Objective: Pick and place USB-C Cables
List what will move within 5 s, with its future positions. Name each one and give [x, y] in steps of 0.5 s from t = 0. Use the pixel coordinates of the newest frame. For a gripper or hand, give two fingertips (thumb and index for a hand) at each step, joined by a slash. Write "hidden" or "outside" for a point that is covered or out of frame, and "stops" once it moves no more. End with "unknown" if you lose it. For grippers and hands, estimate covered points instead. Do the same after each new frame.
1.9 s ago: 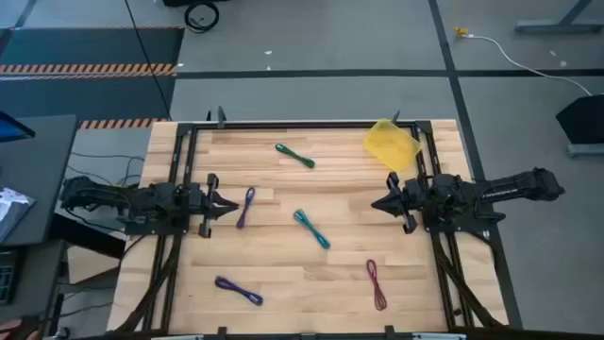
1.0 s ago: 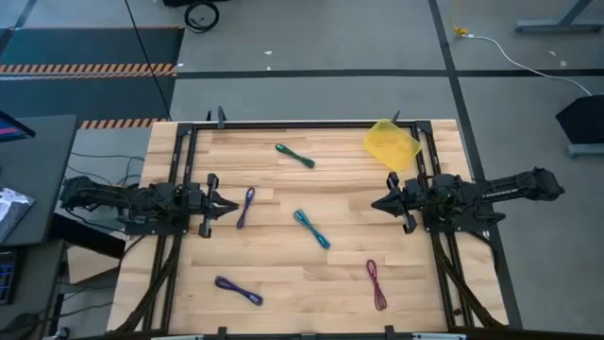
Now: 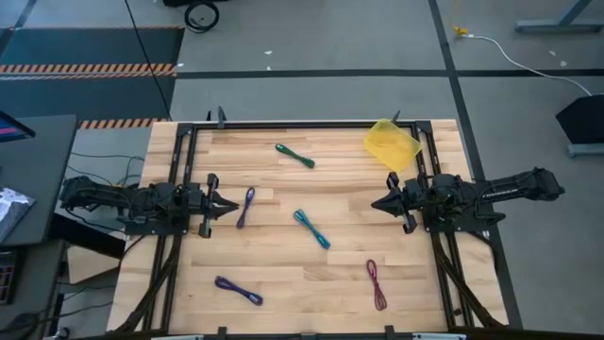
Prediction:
purple coiled cable: [245, 208] [245, 208] [245, 208] [245, 208] [245, 208] [245, 208] [246, 207] [247, 206] [252, 201] [270, 180] [289, 159]
robot's left gripper: [239, 206]/[239, 208] [239, 205]/[239, 208] [239, 205]/[238, 207] [236, 188]/[240, 197] [236, 195]/[247, 203] [242, 201]/[253, 208] [249, 201]/[254, 205] [260, 190]/[260, 190] [247, 199]/[252, 207] [246, 202]/[250, 208] [263, 192]/[264, 193]

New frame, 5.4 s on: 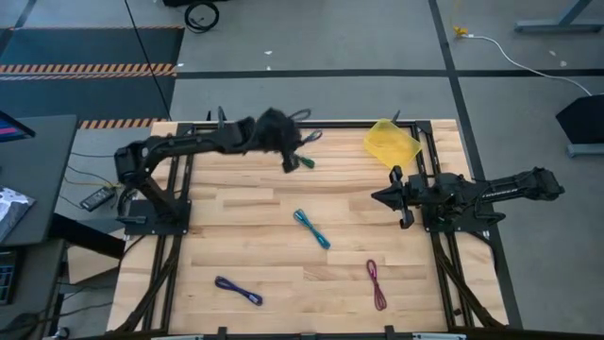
purple coiled cable: [304, 142] [336, 141] [356, 142] [357, 149] [361, 156] [364, 161] [375, 152] [382, 145] hidden hidden hidden
human hand: outside outside outside outside outside outside outside [297, 338]/[301, 330] [287, 338]/[289, 330] [277, 338]/[277, 330] [268, 338]/[271, 328]
robot's left gripper: [305, 142]/[305, 143] [347, 141]/[347, 142] [354, 142]/[354, 143] [362, 155]/[362, 156] [364, 154]/[363, 156] [367, 160]/[367, 161] [348, 152]/[347, 154] [305, 142]/[305, 144] [300, 142]/[300, 144] [297, 145]/[298, 147] [294, 145]/[294, 147]
robot's right gripper: [371, 195]/[371, 194] [369, 197]/[369, 196] [373, 168]/[374, 167] [374, 163]/[382, 151] [373, 162]/[382, 146] [366, 159]/[374, 145] [368, 149]/[369, 148] [377, 138]/[377, 137] [387, 141]/[388, 140] [390, 150]/[392, 147] [379, 144]/[393, 133]

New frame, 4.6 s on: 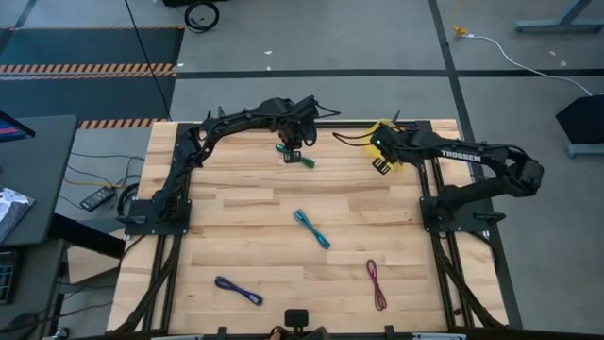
green coiled cable: [294, 156] [294, 156] [294, 156] [294, 156] [294, 156] [293, 155] [291, 153] [308, 147] [325, 141] [335, 138] hidden
human hand: [277, 338]/[277, 331] [266, 338]/[270, 327] [261, 336]/[268, 317] [265, 336]/[272, 316] [270, 335]/[276, 316] [270, 336]/[275, 316] [268, 336]/[273, 316] [274, 337]/[271, 323] [280, 338]/[270, 329] [284, 338]/[269, 332] outside
robot's left gripper: [298, 145]/[298, 147] [291, 144]/[290, 146] [284, 146]/[281, 151] [293, 146]/[287, 157] [290, 148]/[287, 156] [286, 154]/[285, 157] [283, 149]/[283, 150] [316, 142]/[316, 143] [325, 142]/[325, 143] [326, 143]/[326, 143] [310, 128]/[309, 132]
robot's right gripper: [389, 151]/[394, 146] [370, 144]/[384, 133] [338, 146]/[346, 131] [339, 141]/[347, 126] [342, 139]/[350, 124] [342, 139]/[350, 124] [342, 139]/[350, 125] [350, 136]/[360, 124] [343, 145]/[350, 131] [331, 140]/[340, 124] [347, 130]/[348, 129]

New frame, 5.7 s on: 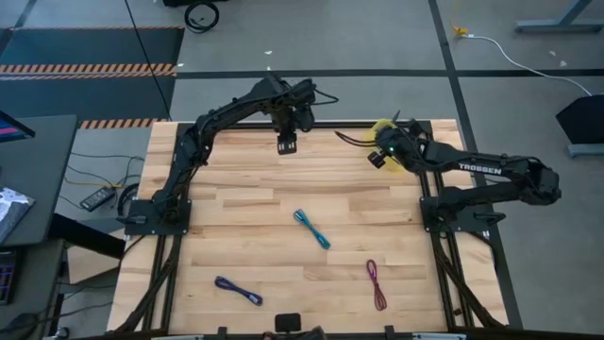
robot's left gripper: [290, 138]/[291, 144] [293, 140]/[294, 146] [293, 141]/[294, 146] [296, 142]/[297, 148] [306, 165]/[304, 170] [307, 199]/[304, 205] [301, 207]/[299, 213] [312, 205]/[310, 212] [324, 208]/[323, 215] stops
robot's right gripper: [384, 135]/[386, 134] [391, 132]/[393, 131] [388, 138]/[401, 131] [386, 138]/[401, 131] [359, 163]/[367, 152] [350, 191]/[353, 179] [355, 212]/[356, 200] [358, 222]/[359, 211] [365, 242]/[363, 228] [367, 240]/[364, 225] [372, 247]/[366, 233]

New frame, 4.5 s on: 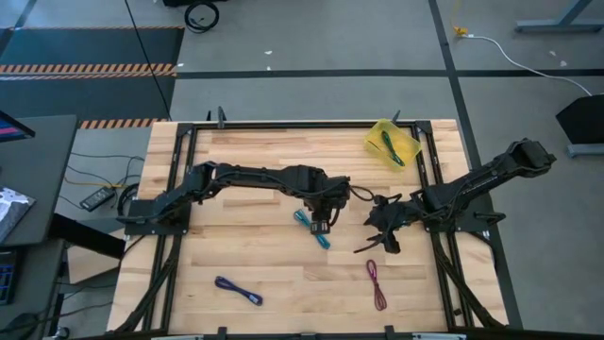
teal coiled cable: [311, 229] [311, 229] [311, 230] [313, 227] [319, 223] [337, 211] [364, 195] [372, 185] [375, 178] [380, 173] [382, 178]
robot's left gripper: [327, 209]/[328, 216] [327, 209]/[327, 216] [315, 216]/[314, 227] [307, 217]/[306, 227] [316, 218]/[316, 220] [330, 211]/[330, 212] [359, 200]/[359, 201] [365, 191]/[365, 192] [370, 176]/[371, 177] [375, 170]/[376, 171] [378, 184]/[378, 185]
robot's right gripper: [367, 240]/[364, 225] [372, 247]/[366, 233] [375, 251]/[369, 236] [375, 251]/[369, 236] [366, 244]/[362, 229] [357, 235]/[354, 218] [366, 221]/[364, 203] [370, 208]/[371, 189] [386, 170]/[397, 155] [387, 177]/[396, 161] [380, 178]/[386, 164]

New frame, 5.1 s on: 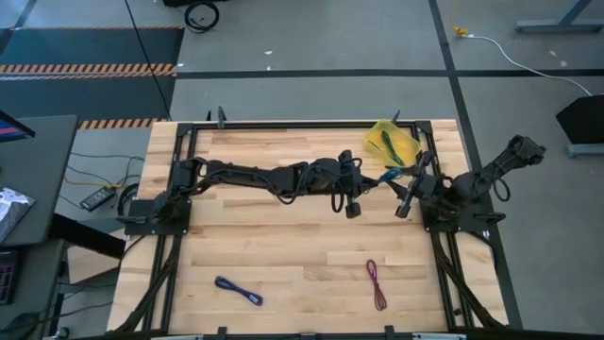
teal coiled cable: [382, 179] [392, 163] [391, 147] [391, 138] hidden [395, 144] stops
robot's left gripper: [377, 185]/[377, 186] [364, 183]/[365, 188] [329, 194]/[330, 198] [309, 201]/[310, 205] [309, 202]/[310, 206] [310, 204]/[310, 208] [312, 205]/[312, 209] [310, 205]/[311, 209] [305, 216]/[304, 220] [260, 254]/[260, 258] [252, 284]/[255, 298]
robot's right gripper: [380, 175]/[384, 166] [383, 157]/[385, 155] [389, 134]/[391, 133] [383, 126]/[385, 125] [387, 127]/[388, 126] [386, 135]/[388, 134] [384, 140]/[391, 132] [379, 153]/[386, 143] [378, 216]/[378, 203] [385, 254]/[379, 241] [378, 268]/[370, 255]

